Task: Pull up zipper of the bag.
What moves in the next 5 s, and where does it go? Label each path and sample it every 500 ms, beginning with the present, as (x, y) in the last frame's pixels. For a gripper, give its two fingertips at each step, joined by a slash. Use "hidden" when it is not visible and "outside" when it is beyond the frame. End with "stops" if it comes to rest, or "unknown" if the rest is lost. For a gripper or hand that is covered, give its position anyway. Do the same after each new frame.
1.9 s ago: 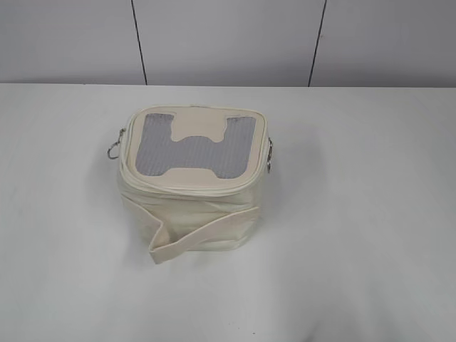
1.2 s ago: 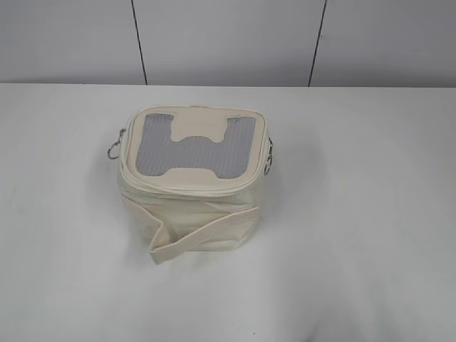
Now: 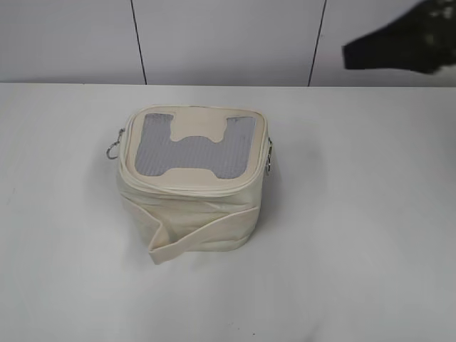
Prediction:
metal ring zipper pull: (115, 146) (115, 146) (115, 146) (116, 135) (117, 133) (117, 133) (118, 132) (119, 135) (116, 140) (117, 136) (115, 136)
robot's left gripper: outside outside outside/(7, 165) (27, 140)/(50, 145) (84, 125)/(103, 148) (95, 127)/(112, 150) (108, 128)/(124, 152) (121, 133)/(129, 145) (101, 143)/(107, 153) (95, 193)/(95, 193) (85, 127)/(103, 149)
robot's right gripper: (329, 57)/(341, 52) (196, 72)/(205, 67) (150, 112)/(160, 105) (158, 116)/(160, 115) (158, 117)/(160, 116) stops

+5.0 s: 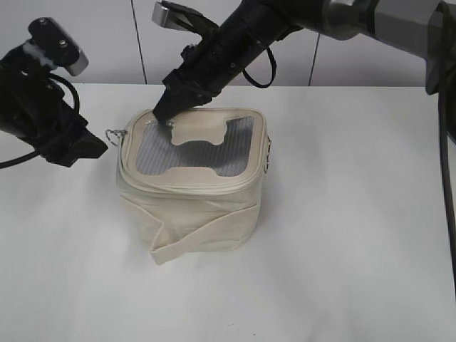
metal ring zipper pull: (115, 136) (115, 136) (117, 135) (112, 137) (105, 153) (117, 195) (166, 213) (187, 215) (178, 216) (172, 215) (172, 215)
robot's left gripper: (85, 127)/(103, 149) (96, 116)/(108, 143) (116, 130)/(121, 145) (108, 145)/(108, 146) (95, 166)/(95, 166) (110, 220)/(110, 220) (171, 221)/(171, 221) (169, 222)/(173, 232) (85, 136)/(102, 148) (176, 54)/(191, 61) (230, 104)/(238, 119)
robot's right gripper: (160, 119)/(162, 118) (160, 119)/(162, 119) (160, 119)/(162, 119) (159, 120)/(161, 119) (155, 121)/(157, 121) (155, 120)/(157, 120) (156, 119)/(158, 119) (157, 117)/(165, 116) (239, 85)/(252, 89) (295, 149)/(307, 151) (291, 154)/(303, 155)

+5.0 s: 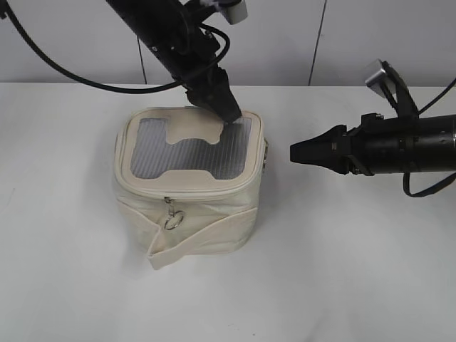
metal ring zipper pull: (265, 155) (263, 167) (263, 170) (264, 168) (265, 175) (266, 197) (208, 212) (169, 210) (175, 211) (180, 212) (180, 212)
robot's left gripper: (230, 105)/(238, 119) (231, 121)/(232, 123) (231, 121)/(232, 123) (231, 121)/(232, 122) (231, 120)/(232, 122) (231, 118)/(232, 119) (235, 118)/(236, 119) (241, 115)/(246, 118) (224, 50)/(237, 53) outside outside
robot's right gripper: (291, 154)/(303, 155) (288, 158)/(299, 158) (261, 189)/(275, 181) (255, 174)/(270, 167) (264, 175)/(265, 175) (269, 207)/(269, 207) (196, 232)/(196, 231) (149, 239)/(159, 235) (268, 264)/(296, 251) outside outside

